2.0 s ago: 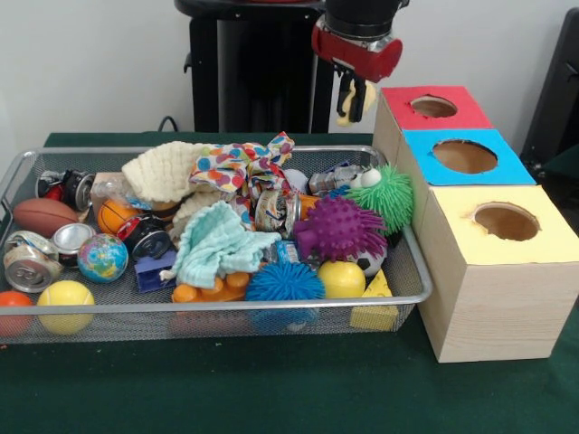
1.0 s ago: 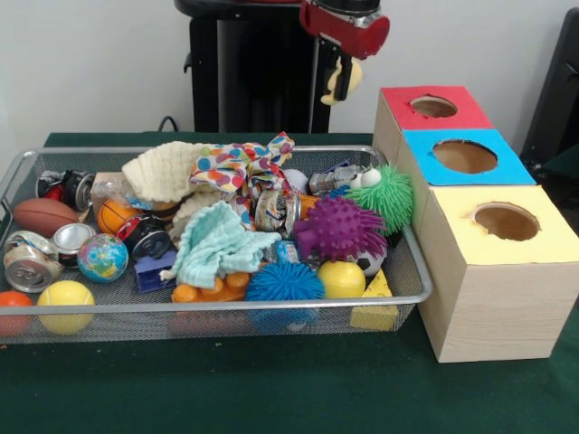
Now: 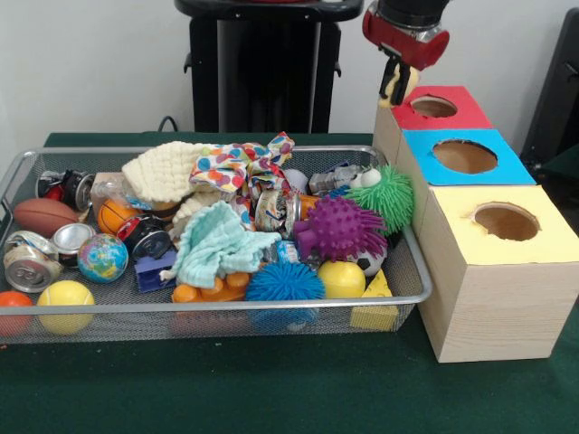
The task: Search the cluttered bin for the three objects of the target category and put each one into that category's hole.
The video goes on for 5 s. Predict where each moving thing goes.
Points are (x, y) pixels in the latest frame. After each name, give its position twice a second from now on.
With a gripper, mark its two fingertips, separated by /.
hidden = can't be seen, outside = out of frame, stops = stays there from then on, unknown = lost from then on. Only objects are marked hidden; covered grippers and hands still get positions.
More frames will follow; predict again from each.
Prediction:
yellow plush toy: (400, 84) (394, 99) (410, 95) (437, 93) (440, 96) (433, 100) (437, 90) (446, 75) (430, 78) (419, 87) (419, 90)
gripper: (386, 100)/(386, 100) (381, 119)/(381, 118) (394, 112)/(394, 111) (420, 107)/(420, 107) (422, 112)/(422, 112) (416, 116)/(416, 116) (421, 104)/(421, 104) (432, 89)/(432, 89) (419, 88)/(418, 88) (400, 101)/(400, 101) (404, 105)/(403, 105)

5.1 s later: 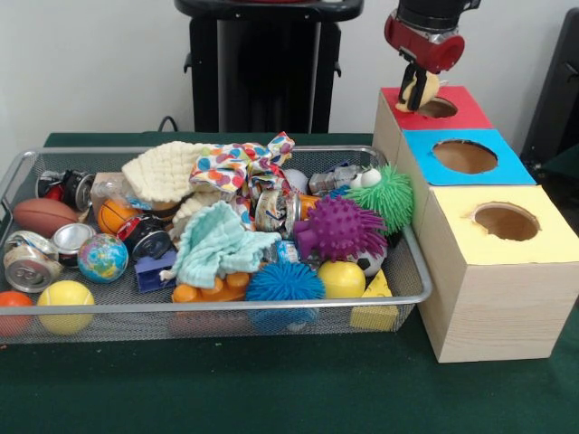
yellow plush toy: (420, 90) (428, 90) (432, 90) (434, 90) (435, 90) (437, 89) (436, 96) stops
gripper: (404, 105)/(404, 105) (414, 104)/(414, 103) (417, 105)/(416, 104) (419, 105)/(418, 105) (419, 105)/(419, 105) (422, 102)/(421, 102) (416, 107)/(416, 106) (416, 113)/(415, 113) stops

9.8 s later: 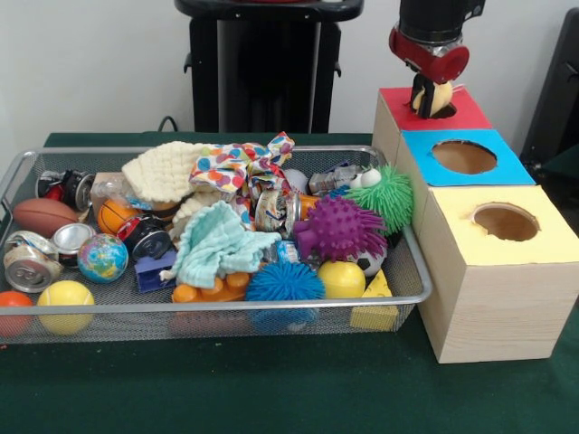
gripper: (415, 114)/(414, 114) (414, 114)/(414, 114) (413, 114)/(413, 114) (414, 115)/(413, 115) (415, 115)/(414, 115) (416, 115)/(415, 115) (421, 117)/(412, 114) stops

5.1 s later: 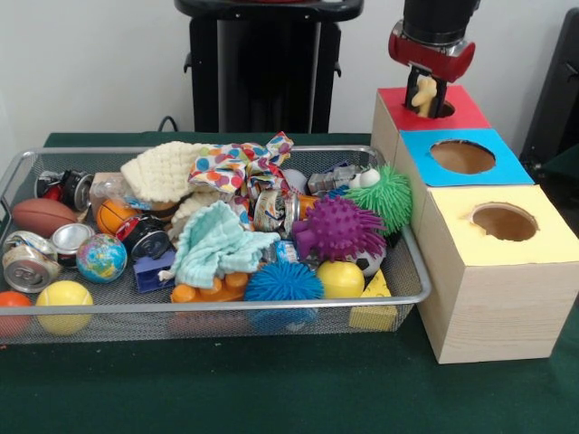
gripper: (425, 117)/(410, 111) (415, 113)/(399, 105) (390, 113)/(367, 101) (375, 111)/(351, 98) (376, 108)/(351, 96) (376, 107)/(351, 95) (367, 86)/(366, 86) (375, 70)/(375, 70) (394, 74)/(394, 74) (409, 106)/(409, 106) (420, 128)/(420, 128)

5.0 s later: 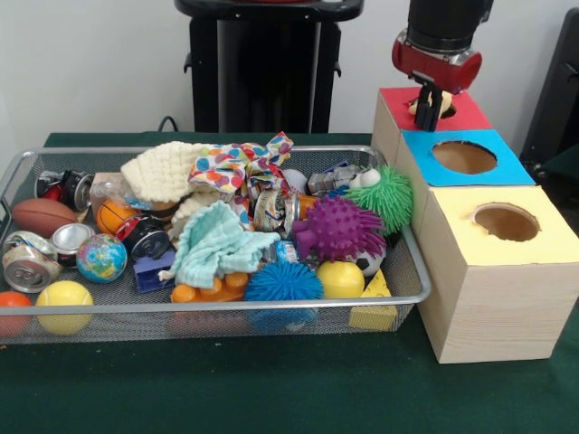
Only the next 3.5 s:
gripper: (420, 128)/(420, 128) (423, 127)/(423, 127) (435, 88)/(435, 88) (434, 51)/(434, 51) (430, 56)/(430, 56) (425, 61)/(425, 61) (410, 81)/(410, 81) (410, 92)/(410, 92)

